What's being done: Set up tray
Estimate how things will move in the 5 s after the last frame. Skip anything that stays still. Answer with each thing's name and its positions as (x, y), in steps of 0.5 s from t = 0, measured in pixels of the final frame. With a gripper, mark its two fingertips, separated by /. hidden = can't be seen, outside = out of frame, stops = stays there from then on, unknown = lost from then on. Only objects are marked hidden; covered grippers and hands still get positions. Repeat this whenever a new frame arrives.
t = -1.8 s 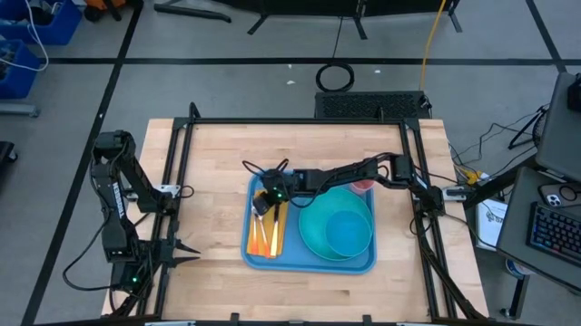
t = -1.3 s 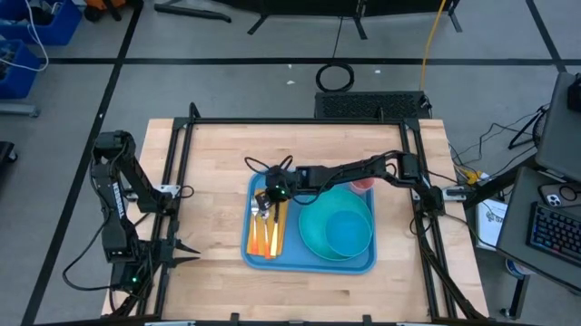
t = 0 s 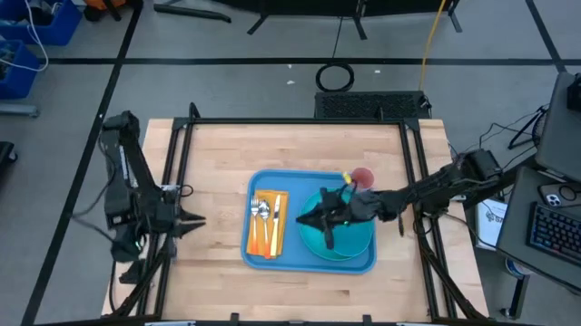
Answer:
teal bowl: (349, 233) (349, 233) (349, 233) (349, 233) (349, 233) (349, 233) (346, 233) (339, 232) (332, 232) stops
robot's left gripper: (207, 221)/(207, 225) (204, 201)/(204, 205) (207, 190)/(208, 194) (210, 193)/(211, 197) (219, 203)/(220, 207) stops
robot's right gripper: (294, 221)/(294, 221) (307, 214)/(307, 214) (309, 197)/(309, 197) (309, 205)/(309, 205) (349, 223)/(349, 223) (340, 231)/(340, 231) (326, 231)/(326, 231) (317, 228)/(317, 228) (314, 227)/(314, 227) (319, 224)/(319, 224) (363, 214)/(363, 214)

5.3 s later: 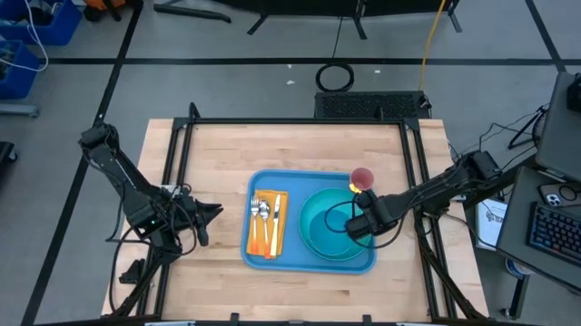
teal bowl: (332, 232) (332, 232) (330, 232) (328, 233) (323, 233) stops
green plate: (336, 224) (336, 224) (333, 224) (331, 224) (327, 226) stops
robot's left gripper: (222, 206)/(224, 209) (223, 206)/(224, 210) (223, 207)/(225, 210) (223, 206)/(225, 210) (223, 207)/(225, 210) (224, 206)/(225, 210) (244, 243)/(243, 248) (277, 224)/(277, 228) (246, 201)/(245, 204) (234, 193)/(234, 197) (229, 186)/(229, 189)
robot's right gripper: (377, 216)/(377, 216) (374, 223)/(374, 223) (372, 223)/(372, 223) (371, 223)/(371, 223) (366, 223)/(366, 223) (358, 216)/(358, 216) (340, 246)/(340, 246) (346, 242)/(346, 242) (363, 235)/(363, 235) (373, 224)/(373, 224) (371, 225)/(371, 225)

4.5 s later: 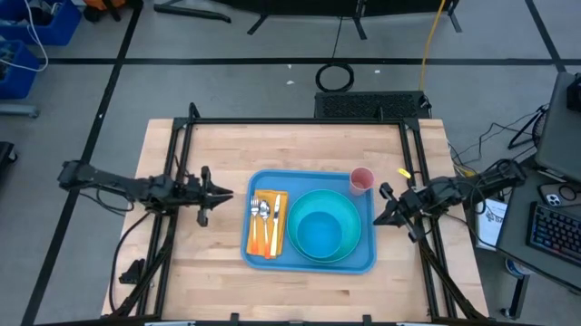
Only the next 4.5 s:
robot's right gripper: (373, 224)/(373, 224) (371, 225)/(371, 225) (364, 215)/(364, 215) stops

